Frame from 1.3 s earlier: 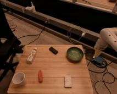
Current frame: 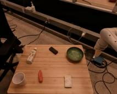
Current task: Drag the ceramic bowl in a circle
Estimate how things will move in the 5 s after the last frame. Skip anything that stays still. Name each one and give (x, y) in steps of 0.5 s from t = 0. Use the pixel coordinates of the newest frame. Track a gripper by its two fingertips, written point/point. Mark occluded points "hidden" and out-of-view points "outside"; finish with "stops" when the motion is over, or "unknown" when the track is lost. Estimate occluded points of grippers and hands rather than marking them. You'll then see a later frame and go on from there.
green ceramic bowl: (75, 55) (75, 55) (75, 55) (75, 55) (75, 55) (75, 55) (75, 55) (75, 55) (76, 55) (75, 55) (72, 56)
robot's right gripper: (96, 57)/(96, 48) (96, 57)/(96, 48) (93, 56)/(93, 48) (85, 58)/(84, 50) (84, 62)/(82, 53) (81, 61)/(81, 52) (79, 64)/(79, 56) (77, 65)/(76, 59) (79, 61)/(79, 61) (83, 58)/(83, 58) (75, 57)/(75, 56)

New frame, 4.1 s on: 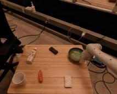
green ceramic bowl: (77, 55) (74, 56) (71, 56) (71, 57) (79, 56) (73, 52) (69, 56) (74, 53) (73, 53) (67, 56) (74, 56)
robot's right gripper: (80, 61)/(80, 60) (82, 57)/(82, 57) (73, 57)/(73, 57) (73, 65)/(72, 64) (82, 61)/(82, 60) (72, 57)/(72, 57) (72, 64)/(72, 64) (80, 62)/(80, 61) (74, 58)/(73, 57) (70, 62)/(70, 62) (78, 64)/(77, 64)

